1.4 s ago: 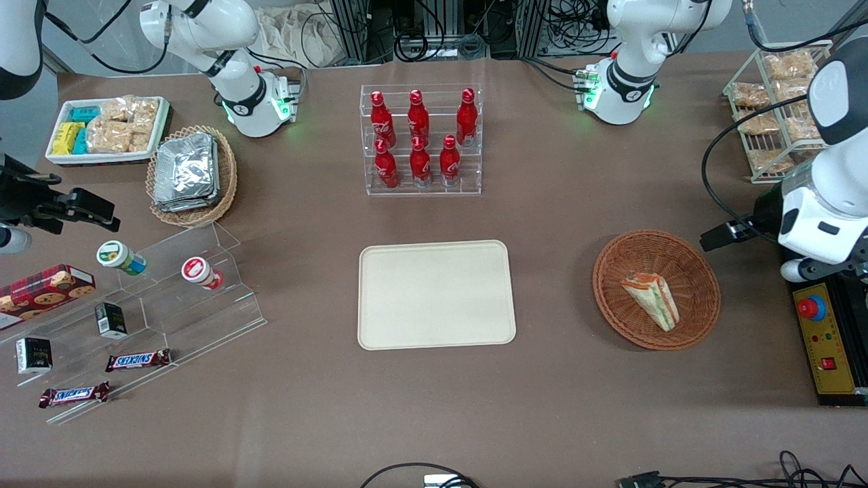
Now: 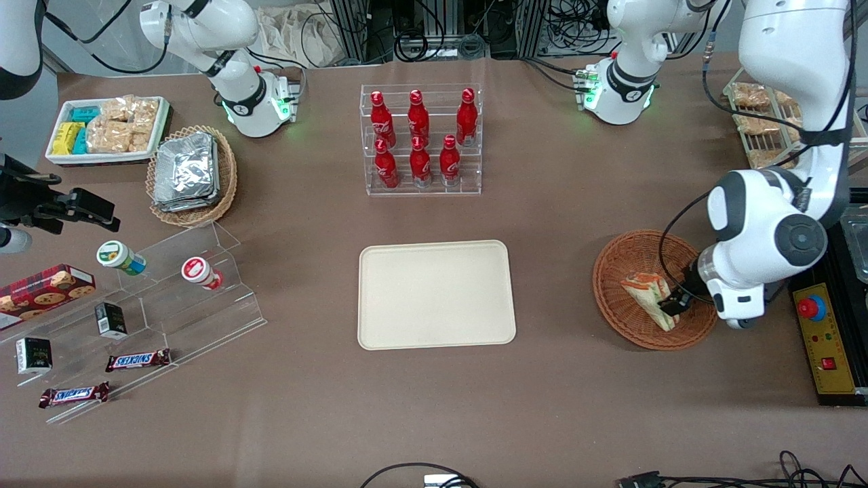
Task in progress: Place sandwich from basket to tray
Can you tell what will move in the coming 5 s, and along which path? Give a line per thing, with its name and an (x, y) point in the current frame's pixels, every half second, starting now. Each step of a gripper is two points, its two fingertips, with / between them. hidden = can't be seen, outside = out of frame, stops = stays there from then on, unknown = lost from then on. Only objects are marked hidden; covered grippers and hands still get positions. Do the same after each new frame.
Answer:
wrapped triangular sandwich: (652, 298) (652, 298) (653, 298) (649, 298) (606, 306) (563, 314) hidden hidden hidden (494, 296) (494, 296)
gripper: (664, 303)/(685, 273) (649, 301)/(669, 271) (645, 299)/(659, 279) (656, 291)/(661, 286) (654, 311)/(660, 307) (572, 303)/(578, 300) (507, 286)/(513, 284) (493, 282)/(499, 280) (486, 285)/(506, 280) (499, 283)/(537, 272) (569, 243)/(610, 236)

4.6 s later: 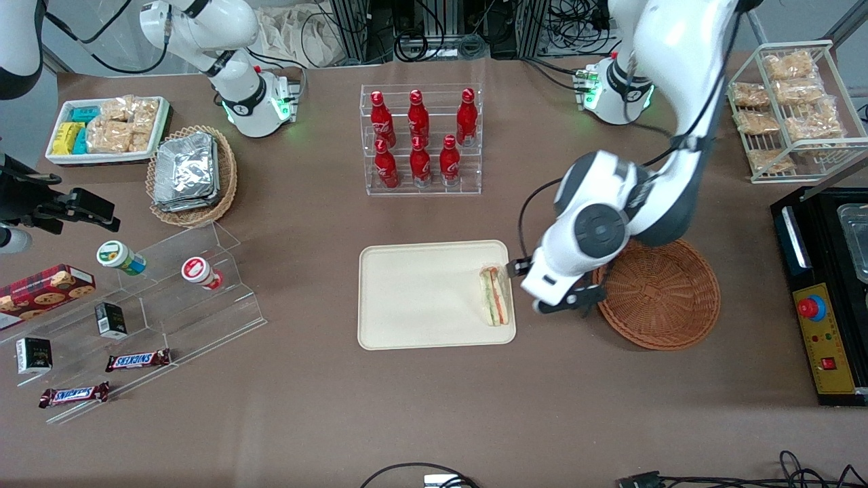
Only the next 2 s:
gripper: (520, 272)/(560, 262) (593, 239)/(635, 230) (698, 232)/(744, 221) (718, 228)/(769, 217) (697, 220)/(750, 213)

